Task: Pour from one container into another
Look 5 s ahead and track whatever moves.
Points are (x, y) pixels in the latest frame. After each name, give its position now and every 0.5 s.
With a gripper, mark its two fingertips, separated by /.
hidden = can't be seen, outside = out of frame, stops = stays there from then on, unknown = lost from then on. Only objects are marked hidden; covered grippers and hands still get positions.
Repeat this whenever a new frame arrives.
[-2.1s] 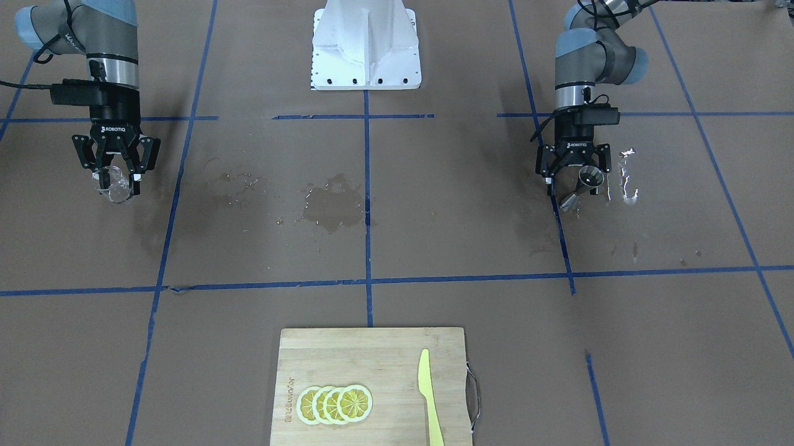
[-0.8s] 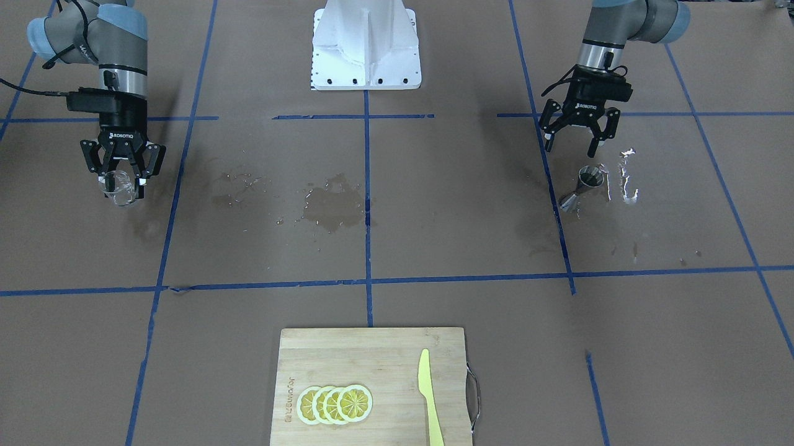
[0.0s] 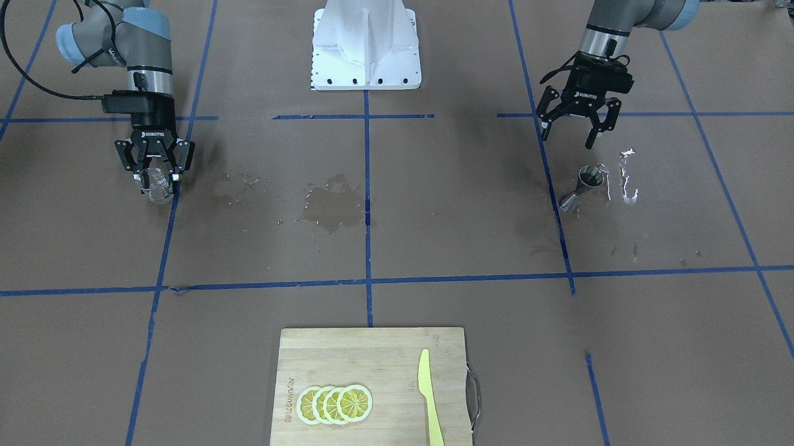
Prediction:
robot's left gripper: (586, 149)/(545, 141) (588, 150)/(547, 143) (588, 150)/(547, 142) (589, 150)/(547, 142) (589, 150)/(547, 142) (589, 149)/(548, 141) (589, 135)/(547, 127) (569, 125)/(527, 118) (555, 124)/(511, 118) (551, 128)/(502, 122) (597, 150)/(544, 139)
robot's right gripper: (172, 194)/(148, 194) (177, 196)/(153, 197) (176, 198)/(152, 199) (183, 192)/(140, 194) (180, 192)/(136, 193) (172, 188)/(127, 189) (178, 174)/(134, 177) (177, 151)/(133, 157) (179, 121)/(137, 129) (182, 100)/(139, 108) (171, 98)/(125, 101)

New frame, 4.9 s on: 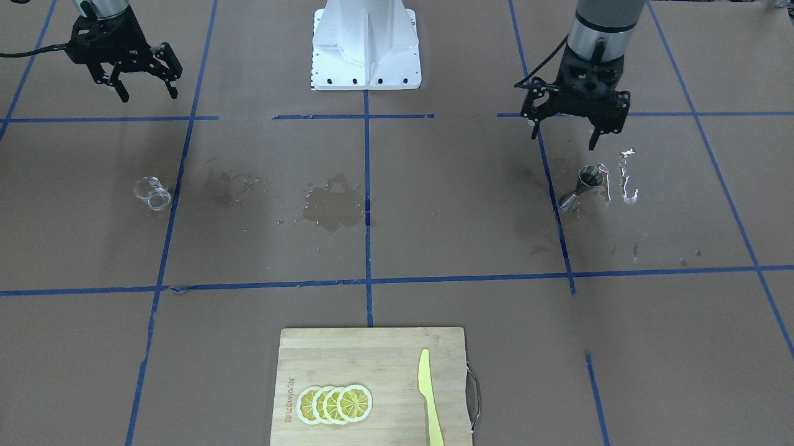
robot's left gripper: (590, 148)/(537, 137) (643, 163)/(587, 147) (728, 196)/(669, 179) outside/(774, 210) outside outside outside outside stops
robot's right gripper: (174, 97)/(128, 100) (130, 98)/(80, 103) (51, 112)/outside outside outside outside outside outside outside outside outside

